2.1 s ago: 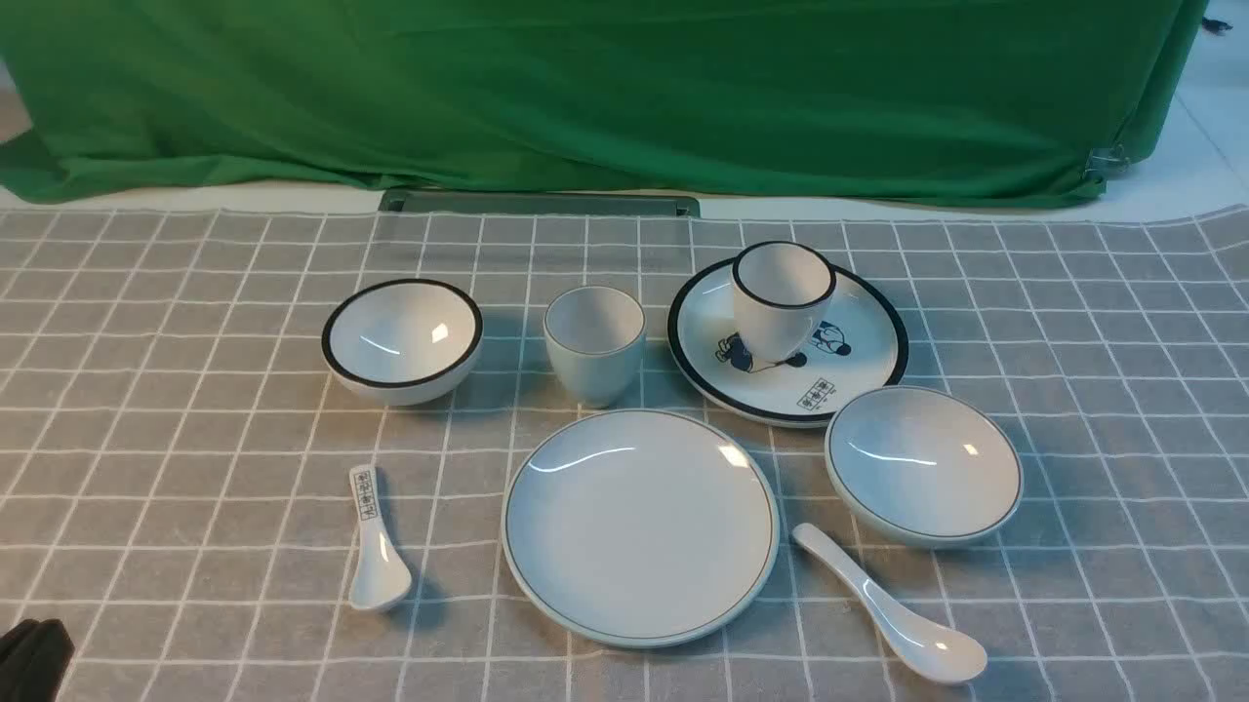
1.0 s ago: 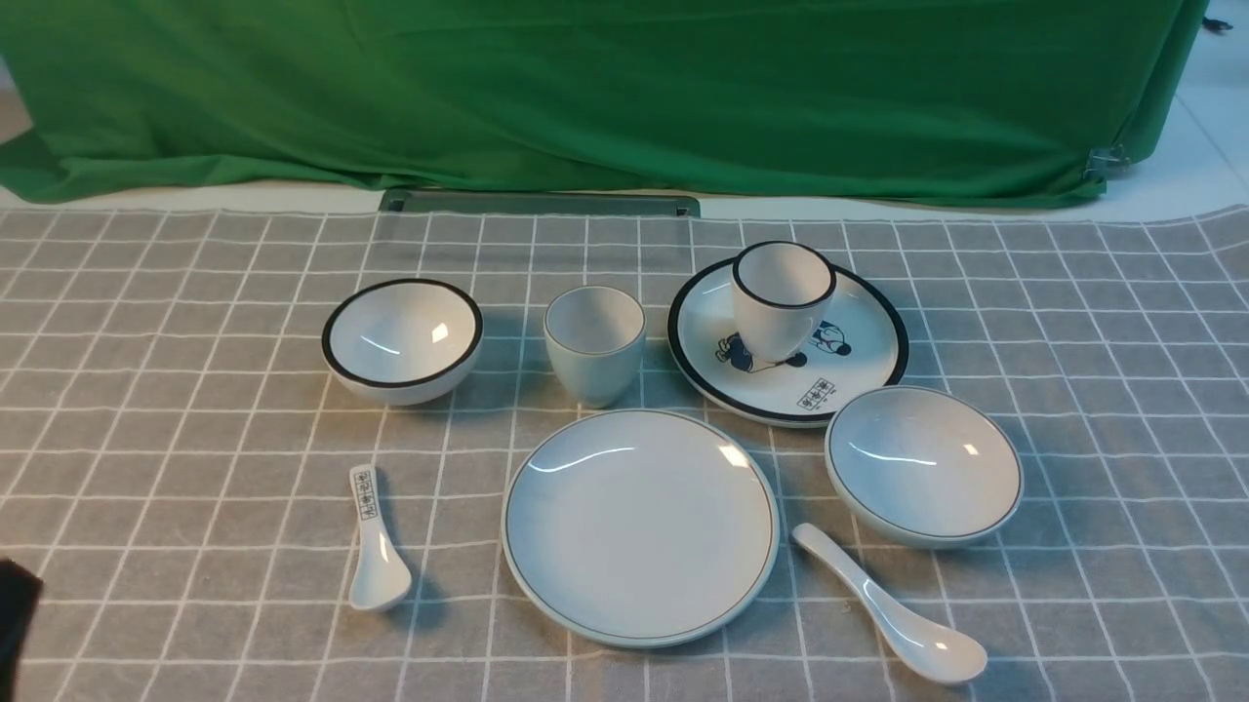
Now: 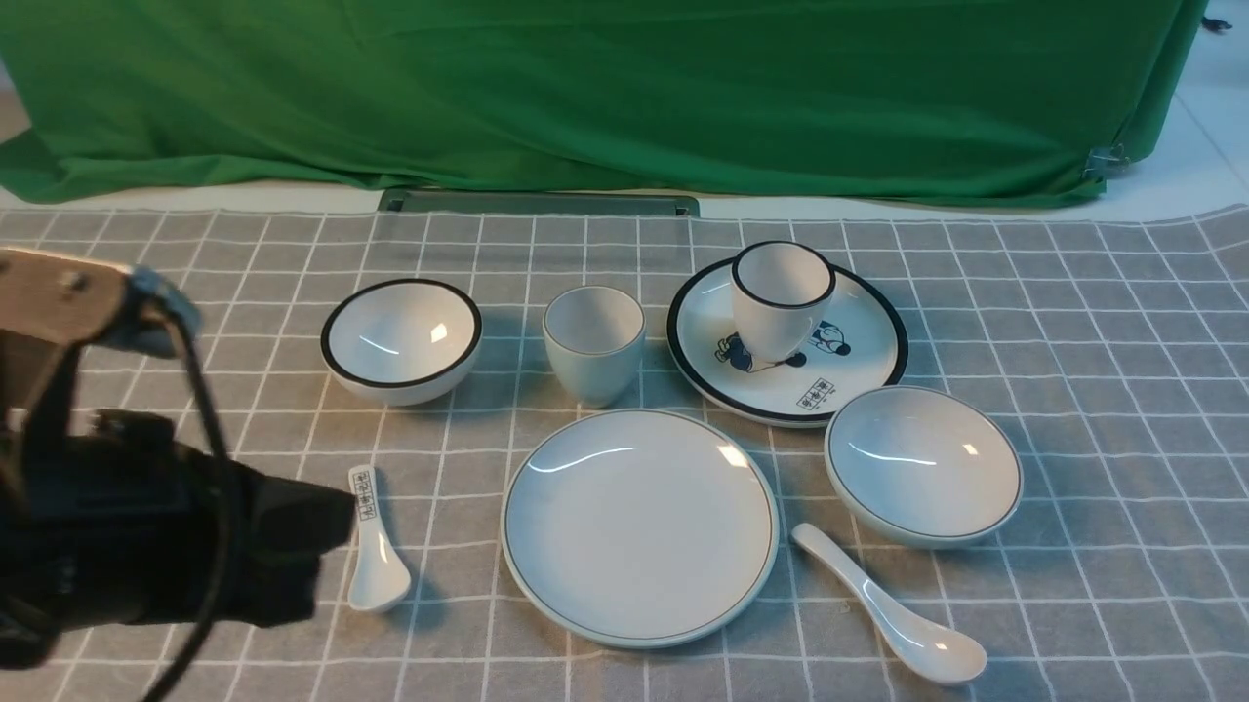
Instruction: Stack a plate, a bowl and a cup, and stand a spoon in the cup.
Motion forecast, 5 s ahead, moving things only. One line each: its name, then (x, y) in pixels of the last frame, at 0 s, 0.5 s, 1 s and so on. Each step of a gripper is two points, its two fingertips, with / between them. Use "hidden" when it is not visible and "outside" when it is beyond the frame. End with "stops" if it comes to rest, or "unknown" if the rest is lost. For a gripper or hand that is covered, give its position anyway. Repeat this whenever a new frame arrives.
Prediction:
pale bowl with thin rim line: (923, 466) (923, 466) (923, 466) (924, 468) (924, 474) (932, 471) (945, 454) (948, 441) (737, 446) (644, 486) (642, 499)
robot's left gripper: (328, 518)/(331, 519) (394, 534)/(397, 536) (399, 515)/(402, 517) (396, 537)/(399, 539) (378, 506)/(381, 508) stops
robot's right gripper: outside outside (1144, 488)/(1180, 473) (887, 483)/(928, 452) (846, 509)/(884, 481) (835, 477)/(874, 449) (832, 483)/(882, 449) (862, 455)/(871, 448) (598, 503)/(606, 491) (565, 522)/(573, 510) (576, 586)/(620, 535)

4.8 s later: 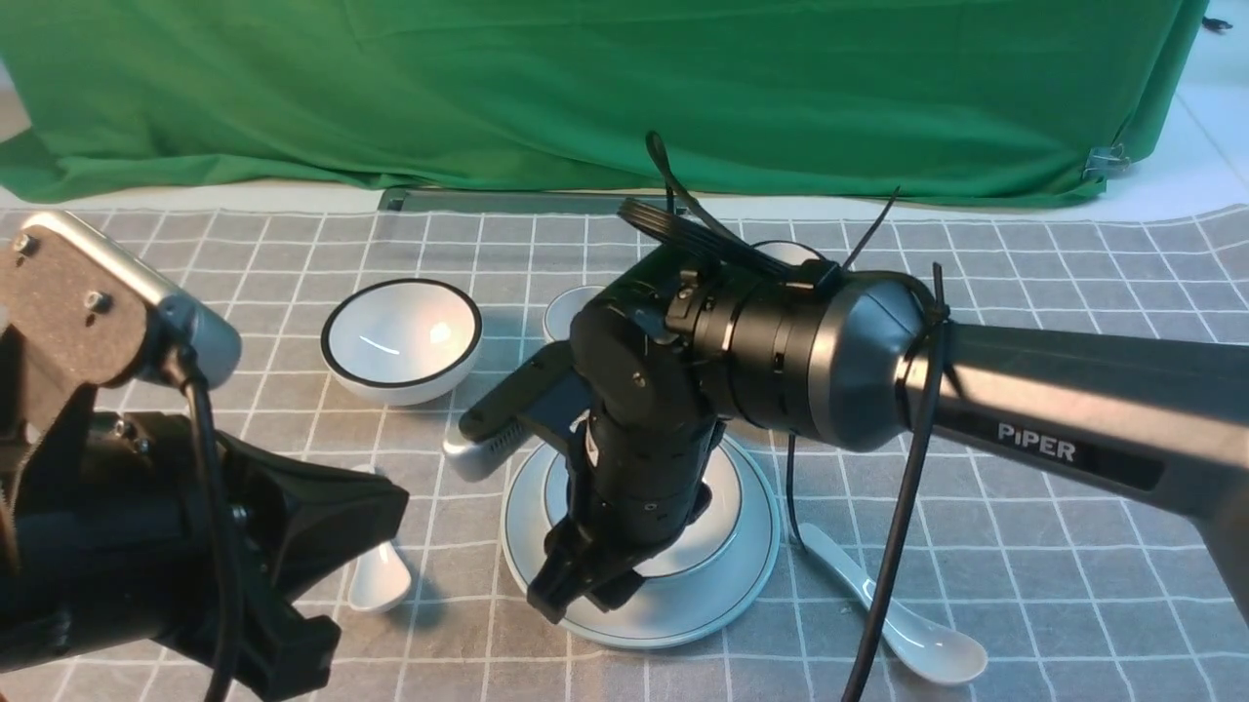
plain pale cup: (593, 345) (593, 345) (593, 345) (593, 345) (588, 347) (582, 348) (573, 351) (572, 349) (584, 323) (652, 458) (650, 462)
robot's left gripper: (384, 509)/(387, 511) (394, 517)/(396, 519) (550, 347)/(552, 348) (598, 288)/(623, 324) (628, 306)/(653, 343) (609, 291)/(629, 327) (611, 323)/(632, 356) (599, 365)/(613, 390) (638, 332)/(641, 336) (686, 484)/(687, 488) (681, 494)/(683, 499)
robot's right gripper: (575, 579)/(616, 531) (608, 473)/(646, 429) (935, 449)/(938, 445) (1058, 509)/(1063, 503) (1063, 507)/(1070, 498) (1064, 508)/(1074, 497) (1062, 507)/(1072, 495) (1062, 507)/(1072, 495) (1151, 501)/(1163, 489) (1242, 481)/outside (1208, 573)/(1222, 560)

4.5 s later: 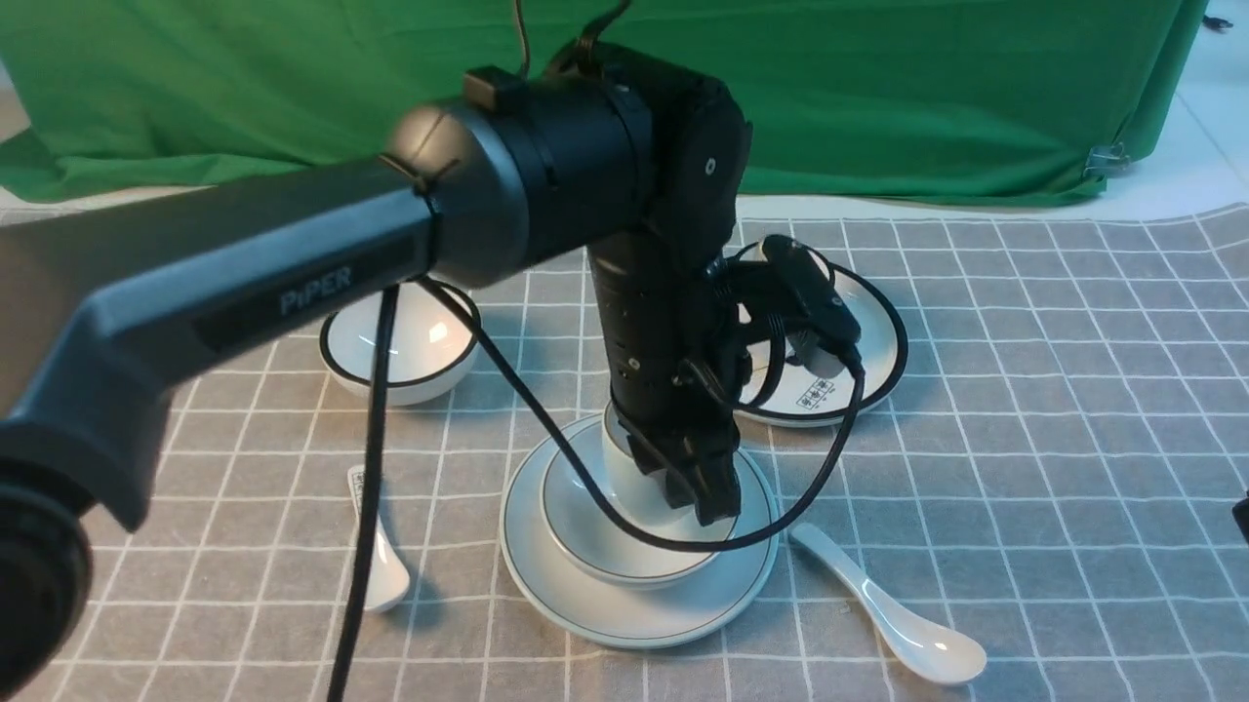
large plain white spoon: (894, 610) (894, 610) (894, 610) (894, 610) (894, 610) (856, 573) (760, 478) (665, 384) (638, 384) (624, 413) (621, 421)
robot's left gripper: (688, 484)/(690, 489) (682, 493)/(683, 499) (662, 472)/(686, 525) (627, 231)/(637, 242) (356, 331)/(358, 333) (313, 394)/(315, 396) (312, 414)/(314, 416) (308, 420)/(310, 422) (308, 432)/(309, 434) (308, 437)/(309, 439) (205, 527)/(207, 529)
robot's right gripper: (1242, 480)/outside (1208, 572)/(1222, 559) (1158, 592)/(1224, 540) (924, 575)/(970, 539) (826, 558)/(868, 523) (807, 562)/(846, 529) (823, 488)/(843, 473) (645, 297)/(674, 279) (595, 294)/(621, 279) (589, 358)/(625, 337) (660, 383)/(703, 350)

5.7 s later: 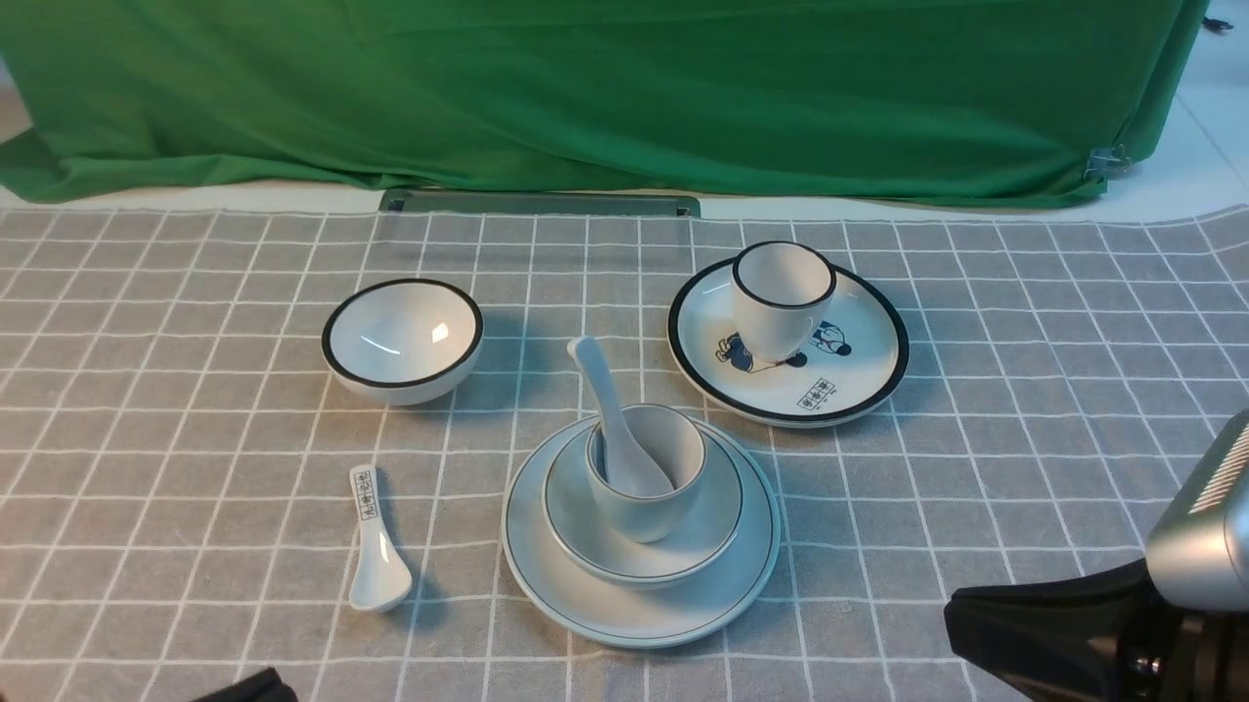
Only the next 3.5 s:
robot's left gripper: (290, 696)/(292, 698) outside outside outside outside (62, 601)/(65, 601) (81, 640)/(84, 640) (81, 640)/(84, 640)
robot's right gripper: (957, 584)/(961, 579) (1169, 576)/(1172, 574) outside outside outside stops

